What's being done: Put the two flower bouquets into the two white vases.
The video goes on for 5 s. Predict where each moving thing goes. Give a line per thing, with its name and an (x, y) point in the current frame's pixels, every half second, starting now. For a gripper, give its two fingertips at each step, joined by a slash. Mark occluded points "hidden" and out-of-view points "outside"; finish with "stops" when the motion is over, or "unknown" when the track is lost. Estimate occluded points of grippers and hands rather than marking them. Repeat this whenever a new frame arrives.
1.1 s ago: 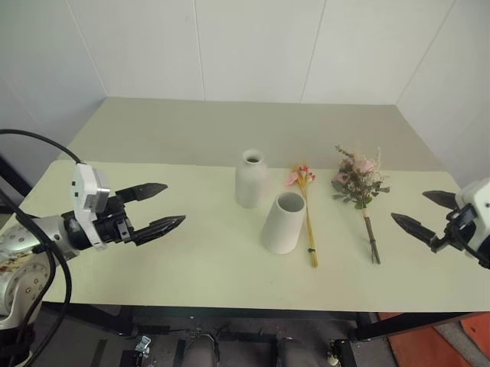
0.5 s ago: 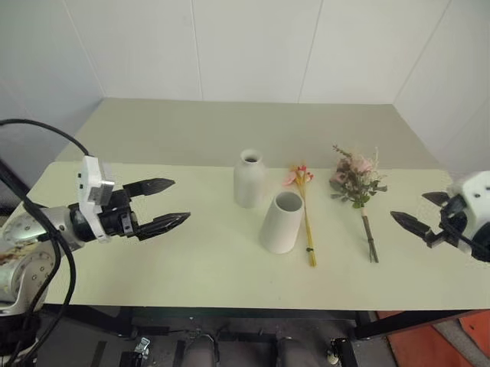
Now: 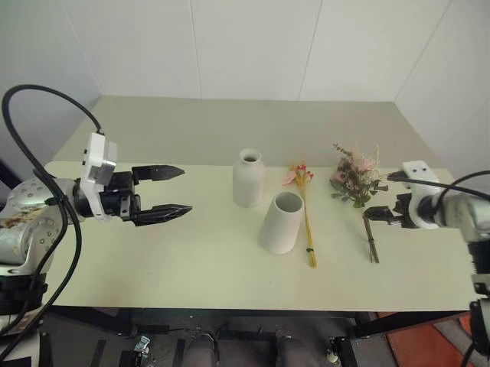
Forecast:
pink rose bouquet with greenery: (361, 196) (364, 185) (361, 119) (300, 29) (269, 42) (239, 59) (222, 87) stops
yellow wheat bouquet with pink flowers: (302, 206) (302, 206) (302, 206) (302, 206) (302, 206) (302, 206) (302, 206) (302, 206) (301, 205) (302, 198) (329, 155)
left gripper: (185, 171)/(192, 207) (182, 172)/(191, 207) (173, 171)/(187, 200) (172, 168)/(187, 198) (171, 169)/(186, 199) (171, 168)/(186, 198) (172, 165)/(185, 196) (176, 171)/(184, 204) (176, 178)/(176, 216) stops
right gripper: (387, 177)/(363, 213) (366, 183)/(357, 207) (358, 144)/(350, 152) (290, 67)/(282, 66) (261, 83)/(253, 82) (241, 98)/(229, 100) (272, 113)/(242, 126) (331, 139)/(306, 158) (309, 172)/(296, 209) (296, 183)/(297, 210) (324, 148)/(323, 167)

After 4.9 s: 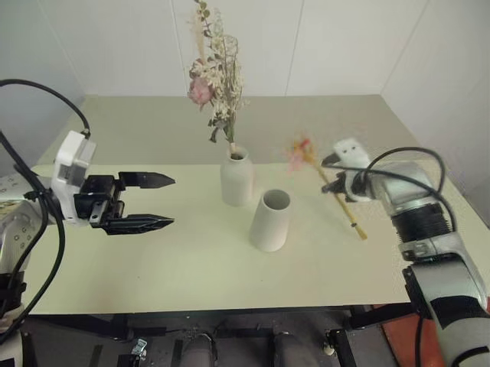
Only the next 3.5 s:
yellow wheat bouquet with pink flowers: (325, 179) (345, 59) (312, 71) (289, 103) (269, 141) stops
left gripper: (175, 181)/(175, 219) (175, 179)/(172, 218) (174, 177)/(171, 215) (175, 176)/(172, 214) (173, 175)/(171, 214) (162, 171)/(163, 209) stops
right gripper: (322, 167)/(321, 190) (335, 72)/(330, 77) (302, 100)/(298, 101) (281, 144)/(276, 145) (332, 169)/(316, 192) (390, 180)/(374, 206) (395, 183)/(381, 210) (399, 182)/(384, 209)

